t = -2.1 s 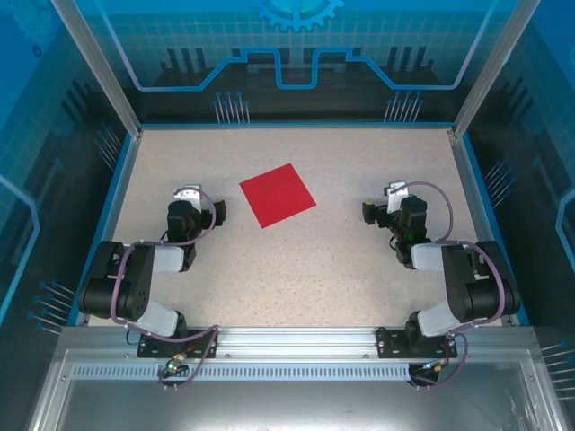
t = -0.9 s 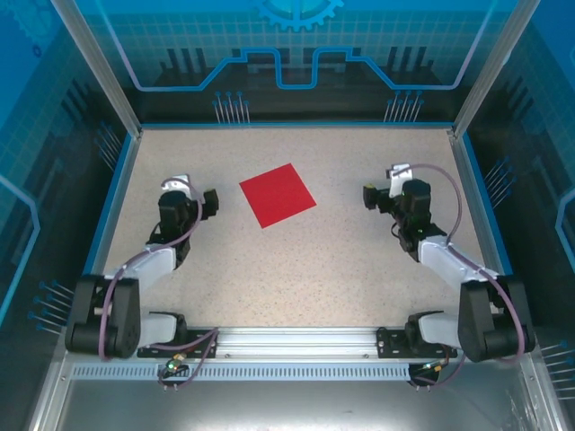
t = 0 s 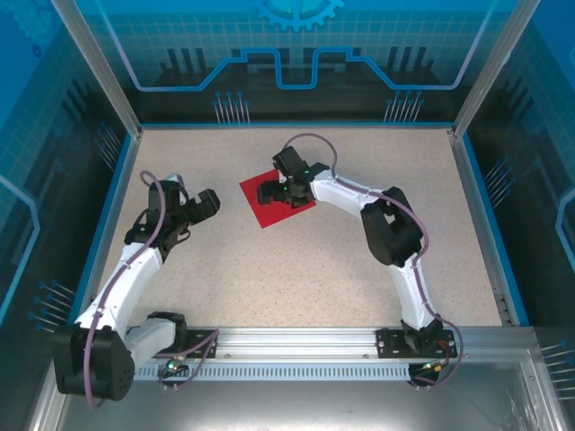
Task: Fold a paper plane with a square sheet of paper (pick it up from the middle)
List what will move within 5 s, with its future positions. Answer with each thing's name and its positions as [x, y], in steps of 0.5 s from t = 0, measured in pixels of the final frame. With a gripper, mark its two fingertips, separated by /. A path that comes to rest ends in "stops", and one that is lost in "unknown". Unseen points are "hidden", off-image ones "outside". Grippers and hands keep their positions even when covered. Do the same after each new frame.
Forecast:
red square paper sheet: [278, 195] [294, 209] [318, 233] [327, 242] [327, 242] [327, 242] [327, 242] [328, 242] [327, 241] [313, 235] [307, 235]
robot's left gripper: [183, 211]/[211, 198] [186, 213]/[214, 199] [187, 212]/[215, 199] [189, 214]/[216, 201] [189, 214]/[217, 201] [189, 215]/[217, 202] [189, 216]/[217, 202] [189, 216]/[217, 202] [211, 223]/[237, 210] [242, 237]/[263, 223] [255, 240]/[274, 227]
robot's right gripper: [263, 199]/[288, 199] [270, 212]/[297, 211] [312, 256]/[342, 254] [313, 235]/[342, 227] [315, 245]/[342, 235] [317, 247]/[344, 236] [318, 247]/[344, 237] [319, 247]/[344, 237] [324, 243]/[339, 239] [309, 234]/[317, 234] [304, 234]/[312, 237]

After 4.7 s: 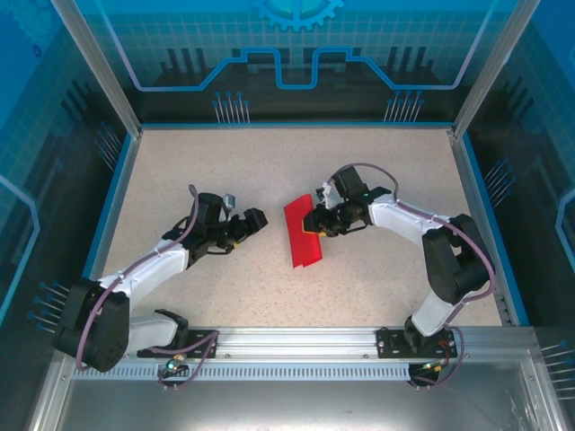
red square paper sheet: [304, 231] [309, 237] [315, 242] [321, 242] [324, 242] stops
robot's left gripper: [246, 236]/[265, 222] [260, 243]/[279, 232] [279, 246]/[295, 239] [301, 245]/[311, 242] [306, 240]/[315, 238] [307, 235]/[315, 233] [300, 236]/[309, 233] [296, 234]/[304, 231] [289, 233]/[297, 230] [298, 236]/[304, 233] [309, 236]/[314, 234]
robot's right gripper: [303, 230]/[310, 232] [308, 236]/[318, 240] [316, 240]/[335, 242] [326, 241]/[341, 243] [331, 240]/[346, 242] stops

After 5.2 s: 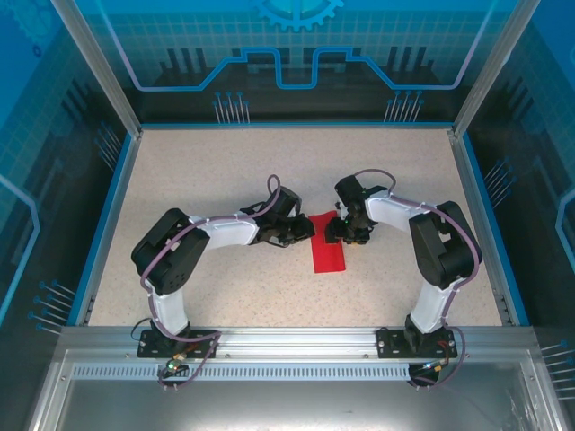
robot's right gripper: [331, 243]/[349, 243] [331, 243]/[349, 244] [332, 243]/[349, 244] [331, 244]/[349, 244] [331, 244]/[349, 245] [331, 245]/[349, 245] [331, 245]/[349, 245] [330, 243]/[348, 243] [328, 225]/[336, 226] [323, 240]/[323, 240] [334, 241]/[334, 241]

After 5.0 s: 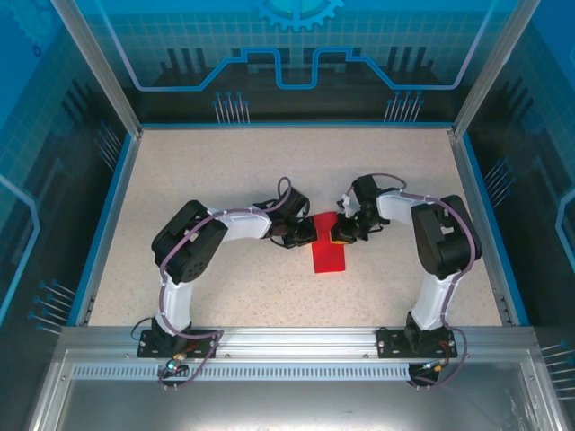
robot's right gripper: [332, 241]/[332, 241] [347, 233]/[347, 233] [327, 234]/[327, 234] [343, 227]/[343, 227] [329, 213]/[329, 213] [336, 219]/[336, 219] [342, 216]/[342, 216] [337, 256]/[337, 256] [347, 265]/[347, 265] [352, 258]/[352, 258] [337, 248]/[337, 248]

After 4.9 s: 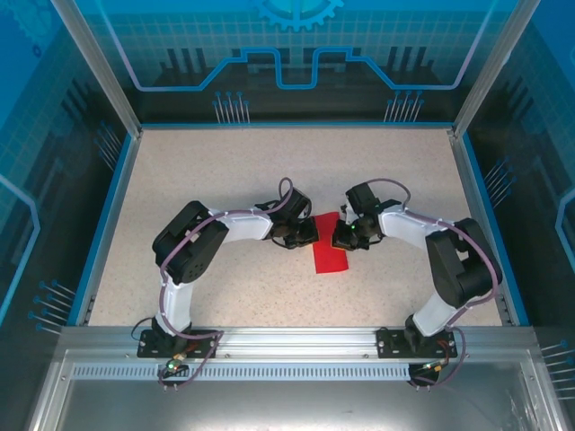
red square paper sheet: [329, 242] [329, 242] [328, 243] [326, 243] [317, 245] [306, 247] [299, 248] [305, 248] [312, 249] stops
robot's left gripper: [313, 244]/[313, 244] [313, 244]/[313, 244] [313, 243]/[313, 243] [307, 239]/[314, 237] [288, 233]/[296, 231] [275, 246]/[284, 243] [277, 248]/[283, 246] [292, 253]/[298, 251] [319, 264]/[319, 264] stops
robot's right gripper: [334, 246]/[334, 246] [343, 251]/[343, 251] [354, 255]/[358, 256] [334, 246]/[345, 248] [330, 255]/[339, 257] [305, 263]/[312, 265] [289, 231]/[294, 233] [313, 231]/[318, 233] [329, 243]/[330, 243] [325, 255]/[325, 255] [323, 258]/[323, 258]

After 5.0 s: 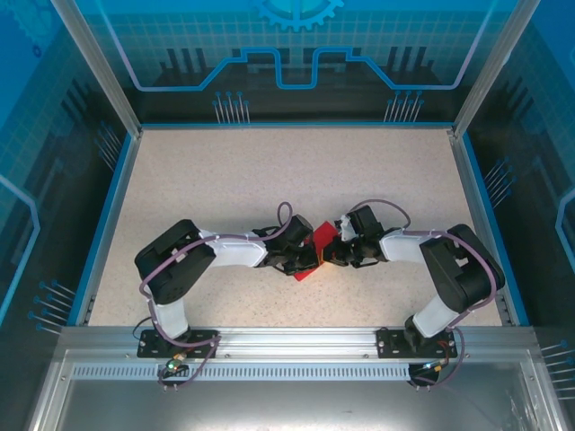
robot's left gripper: [315, 266]/[315, 266] [315, 266]/[315, 266] [314, 267]/[314, 267] [313, 268]/[313, 268] [308, 269]/[308, 269] [304, 266]/[304, 266] [314, 259]/[314, 259] [324, 256]/[324, 256] [314, 260]/[314, 260] [311, 259]/[311, 259] [293, 265]/[293, 265]
robot's right gripper: [323, 259]/[323, 259] [321, 259]/[322, 259] [332, 250]/[332, 250] [339, 243]/[339, 243] [352, 224]/[353, 224] [323, 245]/[323, 245] [325, 253]/[325, 253] stops

